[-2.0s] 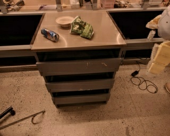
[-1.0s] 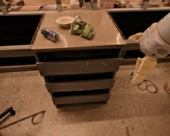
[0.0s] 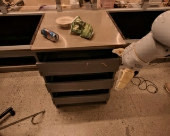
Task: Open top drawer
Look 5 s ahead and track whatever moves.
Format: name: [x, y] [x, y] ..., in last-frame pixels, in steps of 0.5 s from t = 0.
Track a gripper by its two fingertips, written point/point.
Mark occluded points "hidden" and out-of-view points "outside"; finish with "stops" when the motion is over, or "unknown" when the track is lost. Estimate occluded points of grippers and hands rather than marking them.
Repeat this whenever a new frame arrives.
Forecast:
robot gripper with yellow fingers: [112, 51]/[117, 89] [104, 54]/[109, 91] [102, 55]/[107, 91] [100, 55]/[104, 89] [95, 54]/[100, 86] [94, 53]/[98, 84] [90, 53]/[93, 82] [88, 53]/[91, 80] [88, 53]/[91, 79] [87, 55]/[90, 80] [86, 56]/[89, 81]

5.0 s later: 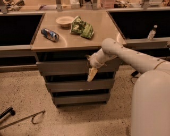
grey top drawer: [79, 64] [79, 64] [79, 65] [79, 65] [79, 66] [79, 67] [79, 68] [79, 68] [79, 69] [79, 69] [79, 71]
robot gripper with yellow fingers: [86, 56]/[89, 81] [85, 56]/[89, 81] [85, 58]/[89, 83] [85, 58]/[88, 84] [85, 60]/[89, 85] [86, 62]/[89, 88] [86, 65]/[91, 90] [86, 66]/[92, 92] [86, 67]/[92, 93] [86, 68]/[92, 95] [85, 70]/[91, 97]

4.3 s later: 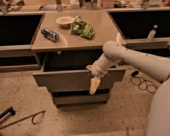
grey top drawer: [79, 69] [79, 70] [79, 71] [79, 72] [79, 74] stops
robot gripper with yellow fingers: [86, 67]/[92, 94] [85, 69]/[91, 96] [85, 72]/[91, 99] [85, 74]/[91, 102] [84, 77]/[90, 106] [83, 78]/[90, 109] [87, 85]/[95, 120] [92, 92]/[100, 132] [88, 85]/[95, 122] [81, 78]/[88, 111] [75, 79]/[84, 110]

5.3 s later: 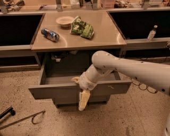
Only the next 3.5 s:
grey top drawer: [80, 75] [80, 76] [80, 77] [80, 79] [80, 80] [80, 81] [80, 84] [80, 86]
robot gripper with yellow fingers: [71, 79]/[81, 110] [72, 82]/[82, 114] [72, 85]/[83, 118] [73, 88]/[85, 122] [73, 91]/[85, 125] [74, 93]/[86, 128] [76, 98]/[89, 133] [77, 102]/[91, 135]

